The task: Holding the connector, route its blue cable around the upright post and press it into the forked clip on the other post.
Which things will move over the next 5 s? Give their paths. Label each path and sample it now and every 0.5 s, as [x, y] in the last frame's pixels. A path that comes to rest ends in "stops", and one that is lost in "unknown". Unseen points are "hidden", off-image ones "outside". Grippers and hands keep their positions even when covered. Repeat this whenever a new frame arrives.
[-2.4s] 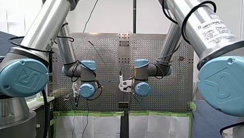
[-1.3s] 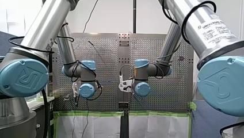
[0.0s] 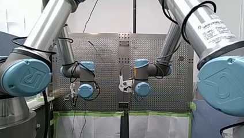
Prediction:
blue cable with connector: [92, 93] [92, 93] [92, 93] [91, 92] [91, 92] [91, 92] [91, 91] [91, 88] [89, 82] [88, 77] [85, 72]
robot's left gripper: [93, 85] [93, 85] [93, 85] [93, 85] [93, 85] [93, 85] [93, 85] [91, 84] [90, 78] [87, 70] [84, 62]
robot's right gripper: [132, 82] [132, 82] [130, 80] [126, 80] [126, 80] [126, 80] [127, 77] [128, 66] [129, 54] [128, 50] [124, 45]

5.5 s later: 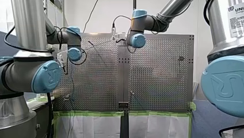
blue cable with connector: [83, 67] [81, 63] [80, 59] [80, 58] [80, 57] [80, 57] [81, 56] [81, 56] [82, 59] [82, 61] [83, 63]
robot's left gripper: [78, 54] [76, 47] [75, 41] [76, 38] [77, 38] [78, 34] [77, 26] [77, 28] [77, 35] [78, 42] [80, 44]
robot's right gripper: [122, 37] [120, 32] [119, 27] [120, 23] [121, 27] [124, 28] [124, 32] [124, 34] [125, 36] [125, 38] [126, 40]

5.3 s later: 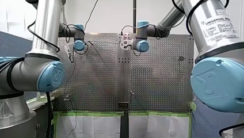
blue cable with connector: [84, 64] [85, 65] [87, 66] [88, 67] [90, 69] [93, 70] [95, 71] [96, 72] [98, 73] [98, 75] [97, 76]
robot's right gripper: [128, 43] [135, 48] [139, 52] [143, 59] [148, 71] [152, 80] [163, 87] [169, 90] [170, 97] [168, 105] [161, 109]

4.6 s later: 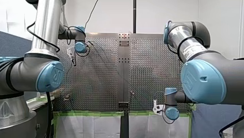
blue cable with connector: [98, 76] [97, 76] [96, 77] [95, 77] stops
robot's left gripper: [84, 50] [83, 50] [83, 50] [83, 50] [85, 48] [84, 47] [82, 49] [77, 43] [73, 33] [79, 34] [84, 37]
robot's right gripper: [166, 107] [160, 108] [157, 104] [155, 103] [153, 103] stops

